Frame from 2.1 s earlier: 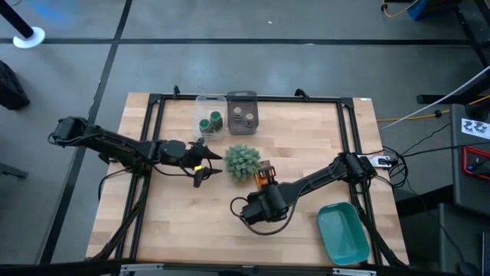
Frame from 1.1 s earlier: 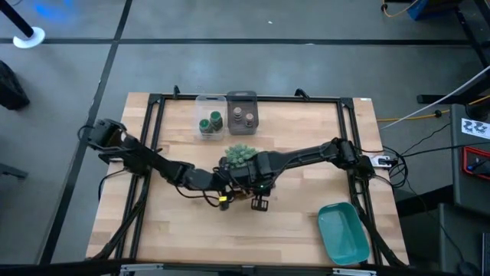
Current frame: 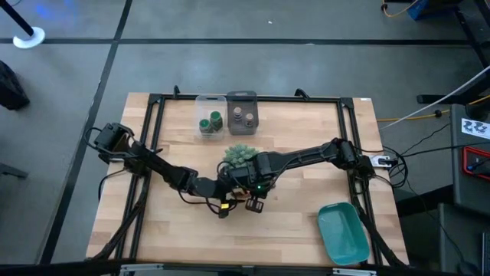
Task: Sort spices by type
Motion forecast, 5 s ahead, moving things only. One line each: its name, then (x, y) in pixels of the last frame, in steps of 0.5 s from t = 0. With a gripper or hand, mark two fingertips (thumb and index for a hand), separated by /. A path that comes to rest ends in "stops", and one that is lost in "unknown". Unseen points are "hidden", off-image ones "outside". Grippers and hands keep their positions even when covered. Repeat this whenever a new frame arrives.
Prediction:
orange spice packet: (248, 194) (250, 193) (250, 192) (250, 192) (251, 193) (252, 192) (252, 192) (252, 190) (252, 189) (273, 198) (295, 206)
robot's right gripper: (259, 195)/(259, 195) (256, 195)/(256, 195) (252, 200)/(252, 199) (256, 193)/(257, 187) (277, 186)/(278, 178) (272, 192)/(272, 185) (266, 195)/(266, 188) (263, 194)/(263, 187) (260, 189)/(260, 185) (268, 193)/(268, 192) (289, 194)/(289, 194)

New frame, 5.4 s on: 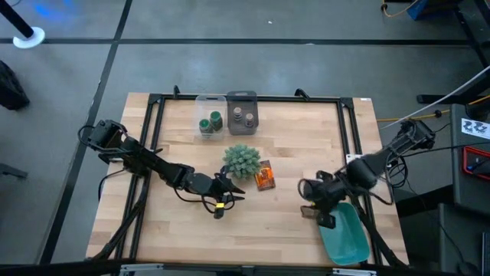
orange spice packet: (312, 212) (320, 213) (329, 214) (334, 214) (336, 213) (338, 212) (339, 208) stops
robot's right gripper: (311, 208)/(311, 208) (333, 210)/(333, 210) (337, 212)/(337, 212) (337, 215)/(337, 215) (339, 220)/(340, 214) (342, 220)/(344, 212) (345, 209)/(348, 202) (348, 200)/(352, 193) (349, 196)/(353, 189) (348, 198)/(351, 191) (325, 198)/(329, 190)

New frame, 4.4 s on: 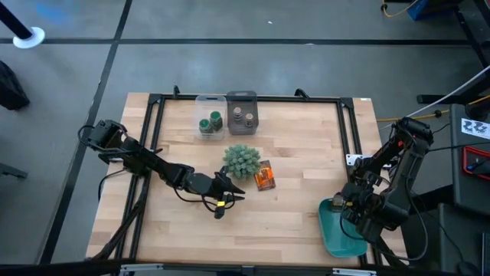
orange spice packet: (264, 176) (264, 176) (264, 176) (264, 176) (264, 176) (264, 175) (266, 174) (269, 174) (273, 173) (279, 185) (277, 198)
green succulent plant: (242, 162) (242, 162) (242, 162) (242, 162) (241, 160) (240, 159) (239, 156) (237, 154) stops
robot's left gripper: (245, 194)/(245, 198) (246, 193)/(246, 197) (260, 200)/(259, 204) (270, 192)/(270, 197) (270, 181)/(270, 191) (269, 179)/(268, 188) (266, 179)/(266, 186) (264, 174)/(264, 178) (270, 178)/(270, 178) (276, 190)/(276, 190) (267, 202)/(266, 202)
robot's right gripper: (349, 197)/(353, 190) (328, 199)/(332, 191) (313, 195)/(316, 187) (304, 185)/(308, 178) (299, 192)/(302, 184) (298, 193)/(301, 185) (297, 193)/(300, 185) (296, 194)/(299, 186) (297, 195)/(299, 187) (299, 199)/(300, 190) (296, 188)/(297, 179)

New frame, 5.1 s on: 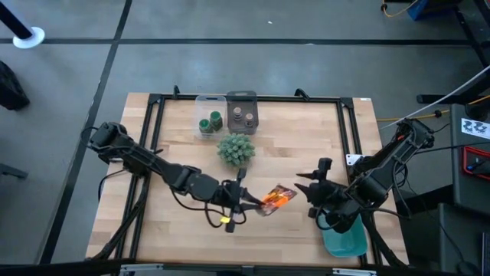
orange spice packet: (276, 200) (275, 209) (274, 208) (273, 207) (296, 201) (319, 195) hidden hidden hidden hidden hidden
human hand: outside outside outside outside outside outside outside (70, 162)/(76, 168) (105, 75)/(106, 83) (141, 18)/(138, 26) outside
robot's left gripper: (265, 205)/(265, 205) (262, 214)/(262, 214) (262, 214)/(262, 214) (263, 212)/(262, 214) (252, 198)/(251, 207) (246, 183)/(246, 191) (243, 177)/(244, 185) stops
robot's right gripper: (295, 184)/(297, 175) (286, 201)/(286, 191) (283, 205)/(282, 198) (278, 199)/(278, 198) (295, 195)/(295, 195) (333, 198)/(333, 198) (349, 215)/(349, 215) (346, 217)/(346, 217) (354, 213)/(354, 213) stops

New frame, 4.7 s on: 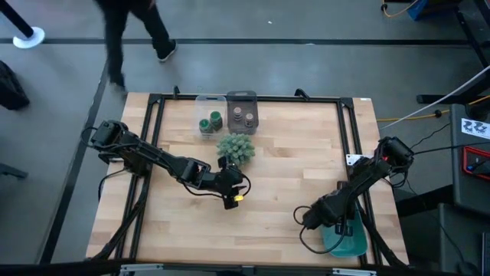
robot's left gripper: (245, 177)/(246, 185) (245, 177)/(246, 185) (245, 177)/(246, 185) (244, 174)/(245, 182) (227, 155)/(228, 165) (197, 137)/(197, 147) (198, 133)/(199, 141) (193, 140)/(193, 147) (188, 141)/(189, 148) stops
robot's right gripper: (354, 211)/(354, 210) (354, 211)/(354, 210) (354, 213)/(354, 207) (350, 218)/(350, 209) (332, 204)/(332, 194) (341, 171)/(338, 160) (345, 152)/(343, 142) (328, 164)/(326, 156) (323, 174)/(320, 166) (311, 171)/(310, 163) (307, 166)/(305, 159)

